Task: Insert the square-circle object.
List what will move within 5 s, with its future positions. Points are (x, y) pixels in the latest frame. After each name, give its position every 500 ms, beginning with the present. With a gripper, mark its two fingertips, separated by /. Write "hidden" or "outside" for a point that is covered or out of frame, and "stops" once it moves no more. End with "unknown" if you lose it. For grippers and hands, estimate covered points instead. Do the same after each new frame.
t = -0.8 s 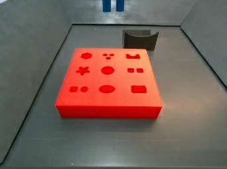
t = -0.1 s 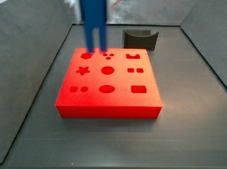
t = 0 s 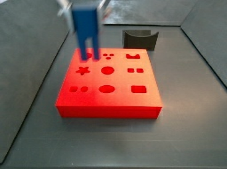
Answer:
blue two-pronged square-circle peg: (86, 30) (80, 48) (75, 63) (74, 66) (76, 67) (77, 67) (77, 67) (76, 67) (75, 67) (74, 69) (76, 74)
gripper: (99, 28)/(78, 29) (86, 58)/(66, 58) (84, 65)/(65, 64) (83, 67)/(64, 67) (84, 69)/(65, 68) (86, 69)/(68, 69) (87, 69)/(68, 68) (85, 69)/(67, 68) (84, 69)/(66, 68) (83, 72)/(66, 70) (84, 78)/(68, 76)

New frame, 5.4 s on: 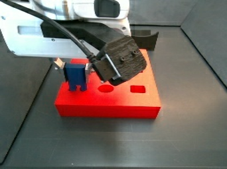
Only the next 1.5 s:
blue two-pronged square-circle peg: (76, 78) (77, 79) (79, 82) (79, 82)
gripper: (85, 81)/(68, 80) (86, 82)/(69, 81) (88, 85)/(72, 83) (87, 85)/(72, 83)

